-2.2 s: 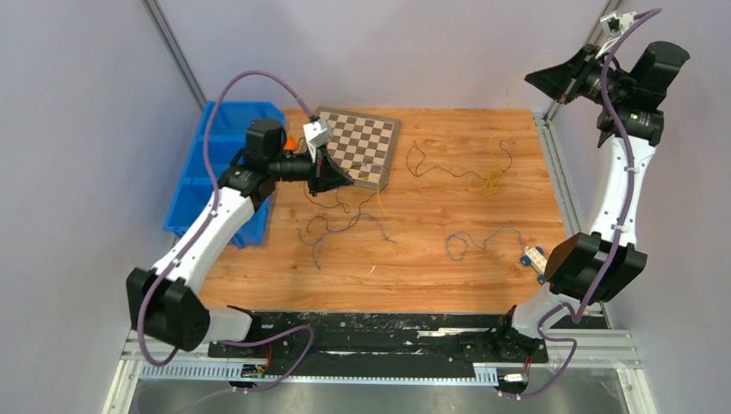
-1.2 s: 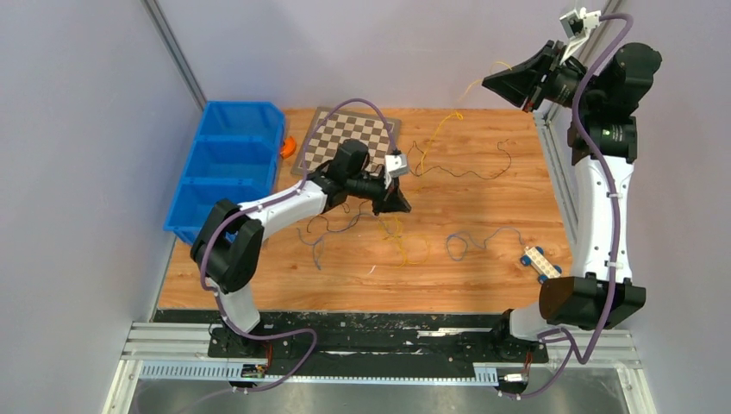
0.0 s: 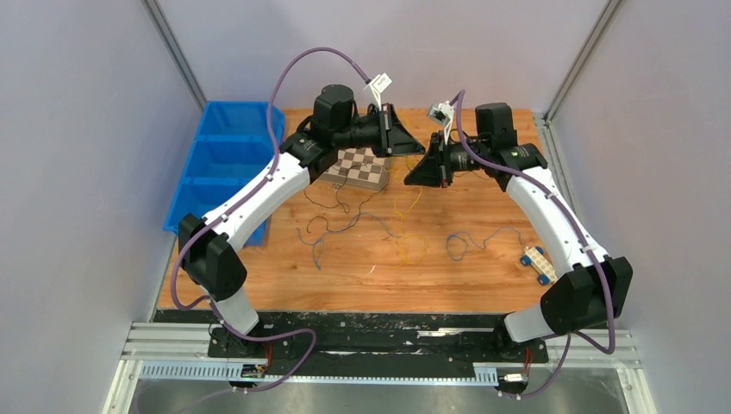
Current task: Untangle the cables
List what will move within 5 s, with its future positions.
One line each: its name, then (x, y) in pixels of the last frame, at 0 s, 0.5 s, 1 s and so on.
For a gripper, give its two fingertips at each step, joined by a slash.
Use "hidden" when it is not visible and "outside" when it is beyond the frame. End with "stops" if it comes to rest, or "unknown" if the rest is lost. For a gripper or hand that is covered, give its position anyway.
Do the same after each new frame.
yellow cable: (409, 181) (410, 177) (411, 177) (412, 173) (406, 148) (372, 80) (368, 62) (338, 65) (292, 61) (285, 77) (308, 90)
yellow cable: (409, 233) (409, 231) (409, 229) (413, 227) (421, 224) (430, 227) (433, 233) (435, 238) (436, 239) (432, 237) (425, 233)
robot's left gripper: (425, 149)/(425, 149) (378, 150)/(391, 158) (400, 156)/(407, 166) (415, 157)/(415, 157) (388, 110)/(388, 110) (331, 16)/(331, 16) outside outside outside outside outside
robot's right gripper: (405, 180)/(405, 180) (409, 176)/(409, 176) (409, 175)/(409, 174) (410, 178)/(410, 177) (434, 178)/(435, 177) (468, 183)/(469, 183) (475, 202)/(476, 202) (482, 211)/(483, 211) (485, 214)/(485, 214) (485, 214)/(486, 213) (451, 177)/(468, 167)

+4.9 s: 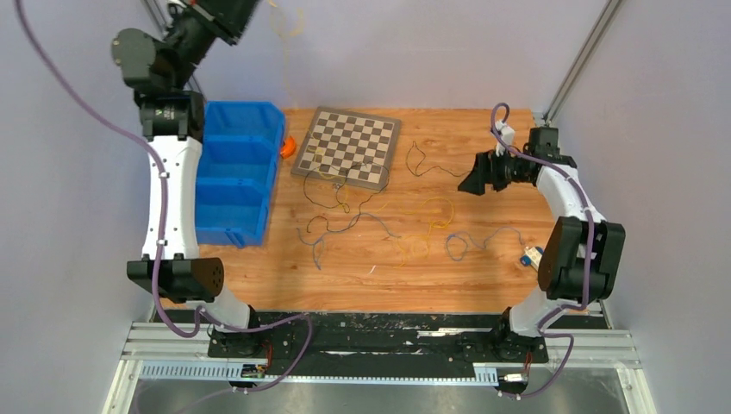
yellow cable: (302, 91) (348, 80) (345, 80) (339, 74) (298, 51) (263, 69) (245, 111) (230, 124) (219, 115) (240, 126) (244, 130)
yellow cable: (426, 233) (418, 231) (414, 229) (413, 226) (422, 219) (428, 219) stops
robot's left gripper: outside outside outside outside outside outside (202, 39)/(202, 39) (209, 67)/(209, 67) (193, 45)/(193, 45) (218, 99)/(229, 101) (232, 98)/(256, 109)
robot's right gripper: (457, 187)/(474, 180) (384, 183)/(394, 163) (352, 185)/(356, 179) (350, 173)/(351, 172) (426, 171)/(427, 170) (443, 197)/(450, 194) (441, 196)/(460, 186) (440, 193)/(461, 181) (439, 192)/(461, 181) (439, 192)/(460, 182) (441, 187)/(463, 175)

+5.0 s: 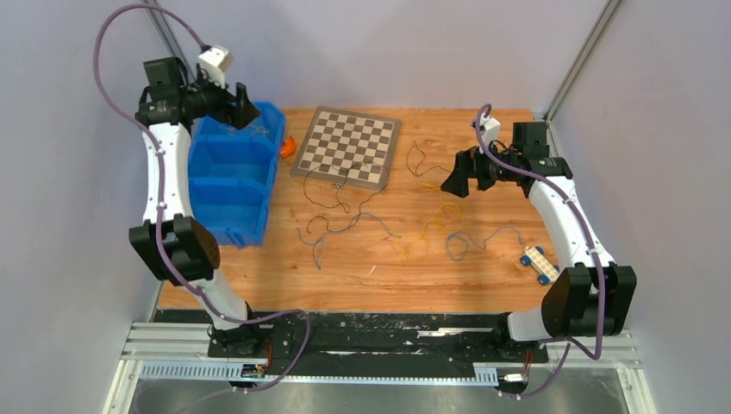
thin black cable: (340, 201) (340, 201) (340, 201) (339, 199) (265, 109) (207, 68) (193, 100) (196, 104) (191, 63) (178, 90) (186, 111)
robot's left gripper: (240, 100)/(263, 113) (323, 168)/(337, 182) (323, 157)/(333, 172) (326, 164)/(326, 164) outside (127, 7)/(127, 7) (143, 46)/(143, 46) (141, 45)/(141, 45) outside (114, 19)/(114, 19) (136, 64)/(136, 64)

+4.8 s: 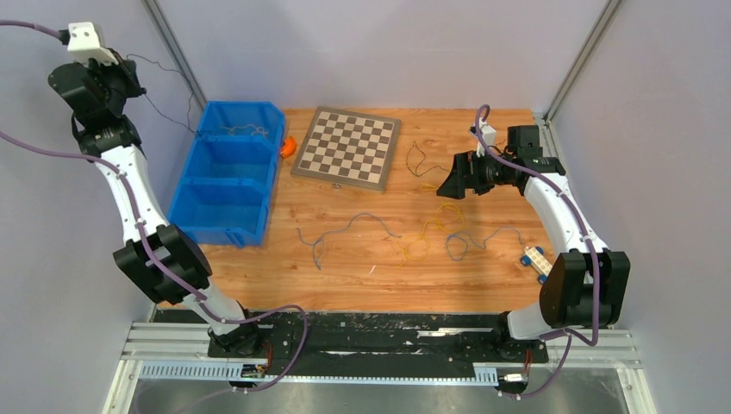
thin black cable: (179, 109) (199, 117) (210, 135) (225, 160) (233, 173) stops
robot's left gripper: (131, 61)/(131, 61) (146, 62)/(146, 62) (158, 80)/(158, 80) (210, 136)/(210, 136) (217, 172)/(217, 172) (209, 158)/(209, 158) (211, 163)/(211, 163) (209, 169)/(209, 169) (206, 181)/(206, 181) (208, 189)/(208, 189) (191, 143)/(191, 143)

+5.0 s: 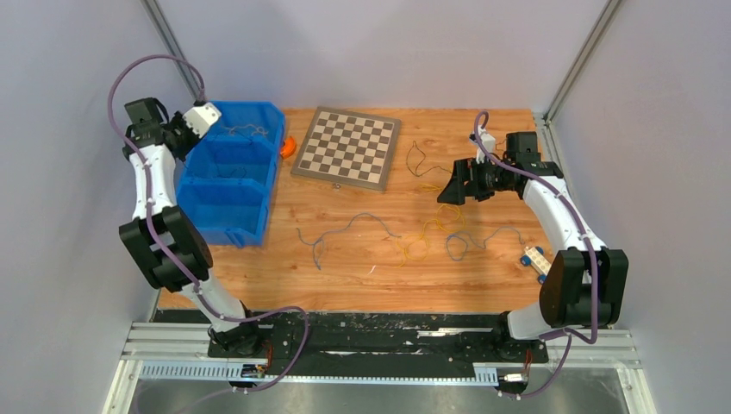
wavy blue cable: (342, 234) (342, 234) (342, 234) (342, 234) (340, 233) (311, 227) (235, 213) (200, 224) (192, 230) (197, 225) (201, 222)
robot's left gripper: (192, 142)/(192, 142) (211, 161)/(211, 161) (196, 148)/(216, 165) (285, 157)/(301, 178) (322, 228)/(332, 240) (301, 210)/(301, 210) (223, 175)/(223, 175) (203, 207)/(203, 207) (191, 209)/(191, 209) (210, 178)/(210, 178) (198, 192)/(198, 192)

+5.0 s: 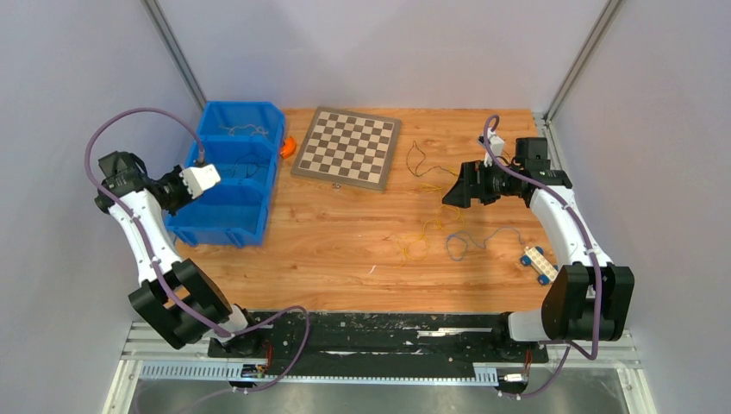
wavy blue cable: (201, 222) (201, 220) (217, 217) (219, 217) (222, 217) (222, 217) hidden (219, 217) stops
looped blue cable: (477, 242) (477, 242) (477, 242) (477, 242) (477, 242) (479, 241) (427, 194) (393, 213) (310, 176) (230, 206) (224, 218)
robot's left gripper: (195, 192)/(195, 192) (168, 190)/(168, 190) (217, 200)/(218, 202) (223, 161)/(240, 189) (267, 167)/(283, 193) (250, 144)/(276, 165) (336, 155)/(346, 190) (392, 201)/(393, 211) (314, 173)/(314, 173) (221, 177)/(221, 177) (219, 209)/(220, 210)
robot's right gripper: (443, 200)/(463, 195) (443, 200)/(463, 195) (443, 200)/(464, 195) (456, 217)/(479, 205) (473, 250)/(494, 236) (474, 234)/(475, 234) (431, 173)/(431, 173) (399, 196)/(399, 195) (418, 195)/(423, 173) (420, 197)/(427, 176) (421, 198)/(430, 178)

